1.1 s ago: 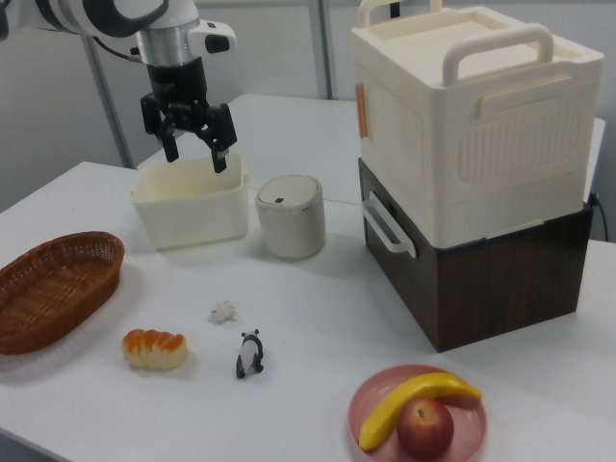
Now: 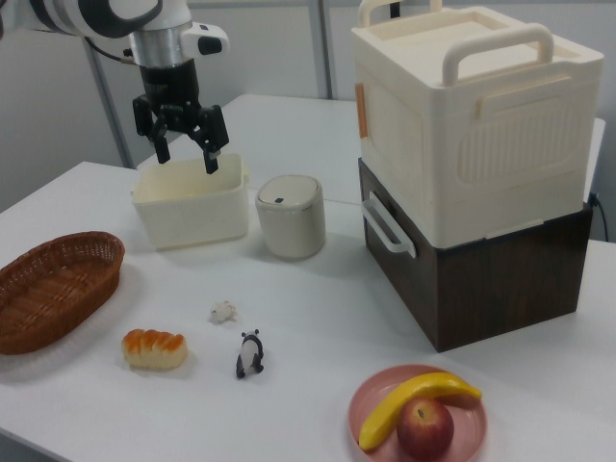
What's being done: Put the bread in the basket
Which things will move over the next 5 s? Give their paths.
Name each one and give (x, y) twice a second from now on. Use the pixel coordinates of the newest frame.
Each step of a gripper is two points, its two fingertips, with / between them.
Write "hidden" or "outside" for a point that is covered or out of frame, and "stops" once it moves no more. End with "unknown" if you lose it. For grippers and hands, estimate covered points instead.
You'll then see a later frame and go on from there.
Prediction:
bread roll: (154, 349) (154, 349) (154, 349) (154, 349) (154, 349) (155, 344) (159, 322) (164, 300) (133, 285) (90, 273) (48, 260)
robot gripper: (164, 162)/(212, 172) (152, 211)/(193, 208) (140, 261)/(174, 245) (138, 300)/(168, 277) (141, 334)/(169, 308) (145, 352)/(170, 325) (152, 330)/(169, 307) (158, 308)/(169, 290) (127, 291)/(139, 279) (82, 275)/(99, 270) (38, 260)/(58, 262)

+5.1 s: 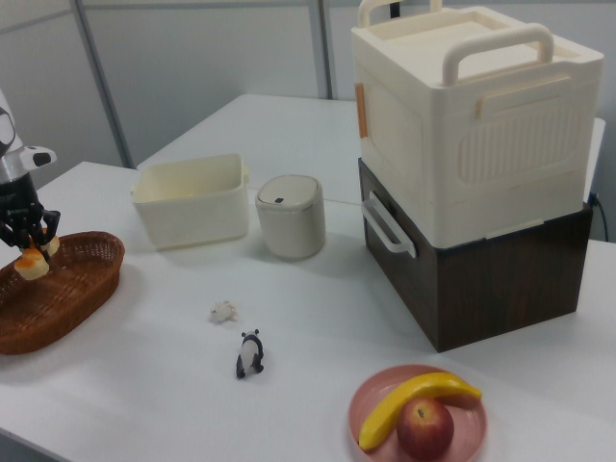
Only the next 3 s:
bread roll: (37, 257) (64, 277) (76, 286) stops
robot gripper: (26, 256)/(48, 260) (22, 259)/(60, 257) (51, 239)/(95, 237) (103, 202)/(147, 204) (143, 174)/(189, 185) (155, 166)/(203, 184) (155, 167)/(203, 186)

